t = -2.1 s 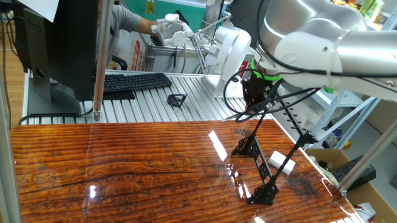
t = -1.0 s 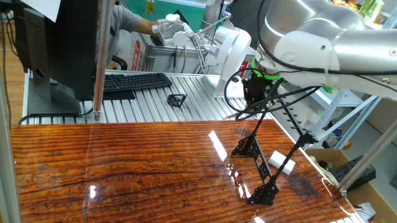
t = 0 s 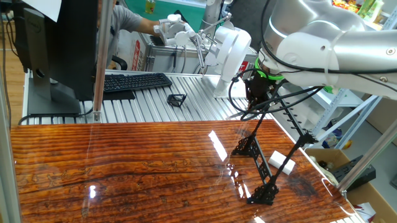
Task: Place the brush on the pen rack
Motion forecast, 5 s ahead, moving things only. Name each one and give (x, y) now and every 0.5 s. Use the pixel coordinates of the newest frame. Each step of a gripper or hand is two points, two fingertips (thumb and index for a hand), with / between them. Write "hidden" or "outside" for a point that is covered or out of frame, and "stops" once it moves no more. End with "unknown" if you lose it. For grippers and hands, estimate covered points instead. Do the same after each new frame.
calligraphy brush: (251, 110) (251, 108) (249, 107) (248, 107) (248, 106) (247, 105) stops
gripper: (249, 109)/(250, 110) (249, 107)/(250, 108) (247, 107)/(248, 108) (246, 106)/(247, 107) (245, 106)/(246, 107) (244, 105)/(245, 106) (242, 105)/(243, 106) (241, 106)/(242, 107) (240, 106)/(241, 107) (240, 105)/(241, 106) (240, 103)/(241, 104)

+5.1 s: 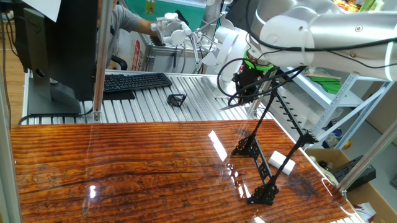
calligraphy brush: (246, 103) (246, 102) (246, 102) (246, 102) (247, 102) (248, 102) (250, 102) (250, 102) (251, 102) (251, 102) (245, 126)

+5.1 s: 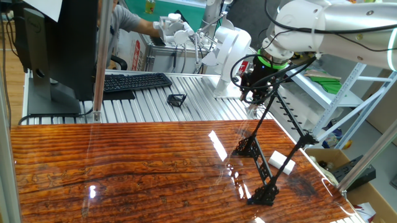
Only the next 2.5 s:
calligraphy brush: (243, 131) (219, 148) (205, 157) stops
human hand on the left: outside outside outside outside (139, 52)/(148, 56) (149, 64)/(158, 67)
human hand on the right: (162, 24)/(167, 28) (162, 23)/(167, 28) (161, 24)/(167, 30) (160, 27)/(166, 32) (159, 30)/(165, 35) (156, 33)/(163, 38)
gripper: (242, 102)/(246, 106) (240, 100)/(248, 108) (237, 101)/(246, 108) (234, 104)/(243, 110) (228, 109)/(238, 114) (223, 113)/(233, 117)

